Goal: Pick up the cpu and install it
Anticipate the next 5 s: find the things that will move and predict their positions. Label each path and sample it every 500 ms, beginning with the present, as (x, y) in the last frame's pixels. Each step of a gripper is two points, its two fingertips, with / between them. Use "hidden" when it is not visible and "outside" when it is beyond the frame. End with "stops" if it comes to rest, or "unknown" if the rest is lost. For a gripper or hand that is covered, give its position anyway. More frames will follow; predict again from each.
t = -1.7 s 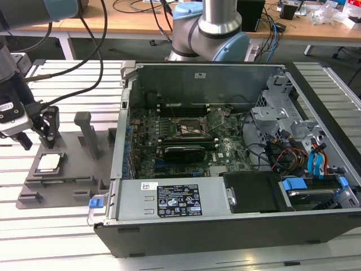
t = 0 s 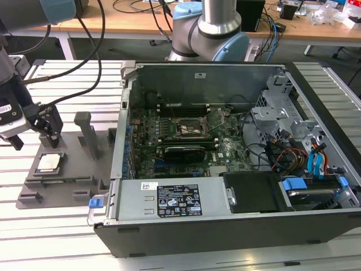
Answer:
gripper: (64, 152)/(33, 154) (65, 153)/(35, 156) (65, 154)/(35, 157) (66, 155)/(36, 158) (66, 156)/(37, 159) (67, 157)/(38, 160) (68, 158)/(38, 161) (68, 160)/(40, 162) (69, 161)/(41, 163) (70, 163)/(42, 165) (72, 164)/(44, 166)

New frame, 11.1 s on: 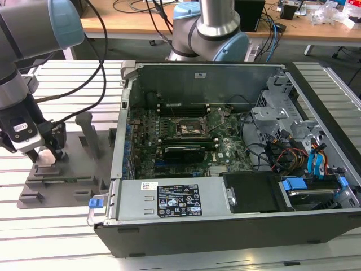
square silver CPU chip: (46, 158) (45, 156) (44, 154) (42, 152) (41, 150) (39, 147) (37, 145) (35, 142) (33, 139) (30, 137) (28, 134)
gripper: (67, 163)/(48, 165) (66, 162)/(47, 164) (65, 160)/(46, 162) (64, 158)/(44, 160) (62, 156)/(43, 158) (62, 155)/(42, 157) (60, 152)/(40, 154) (59, 150)/(38, 152) (57, 148)/(37, 150) (56, 145)/(35, 147) (54, 143)/(33, 145)

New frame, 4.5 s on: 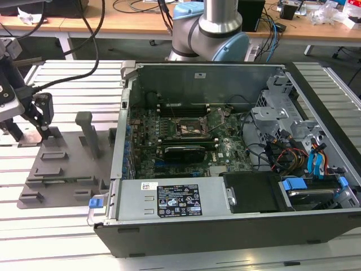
square silver CPU chip: (30, 137) (28, 134) (26, 130) (23, 125) (20, 121) (16, 117) (14, 113) (12, 109) (9, 103) (7, 100) (4, 95)
gripper: (56, 145)/(35, 147) (54, 143)/(33, 145) (52, 140)/(31, 142) (51, 137)/(28, 139) (48, 133)/(25, 135) (46, 130)/(23, 132) (44, 126)/(20, 128) (42, 123)/(18, 125) (39, 119)/(15, 121) (38, 116)/(13, 118) (36, 113)/(11, 115)

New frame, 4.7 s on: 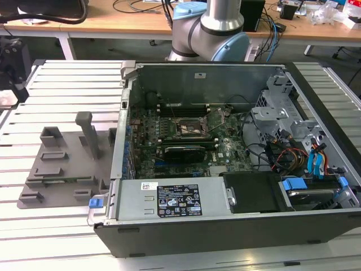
square silver CPU chip: (6, 98) (2, 93) (0, 87) (0, 82) (0, 78) hidden hidden (7, 67) (11, 67) (15, 68) (20, 68)
gripper: (37, 115)/(12, 117) (35, 112)/(10, 114) (32, 107)/(6, 109) (30, 104)/(4, 106) (27, 98)/outside (25, 95)/outside (22, 90)/outside (38, 88)/(11, 90) (43, 89)/(16, 91) (46, 89)/(20, 91) (49, 89)/(23, 91)

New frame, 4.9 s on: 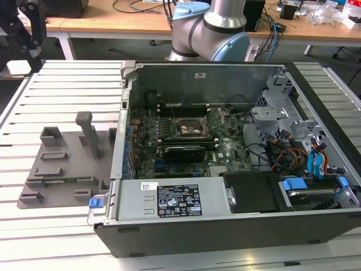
square silver CPU chip: (19, 68) (23, 68) (26, 69) (29, 69) (32, 70) (34, 71) (39, 73) (47, 75) (58, 81) (69, 87) (72, 86)
gripper: (48, 89)/(22, 91) (52, 89)/(26, 91) (55, 89)/(29, 91) (57, 90)/(31, 92) (60, 90)/(34, 92) (63, 91)/(37, 93) (66, 92)/(41, 94) (72, 94)/(47, 96) (82, 97)/(58, 99) (90, 102)/(67, 103) (94, 100)/(71, 102)

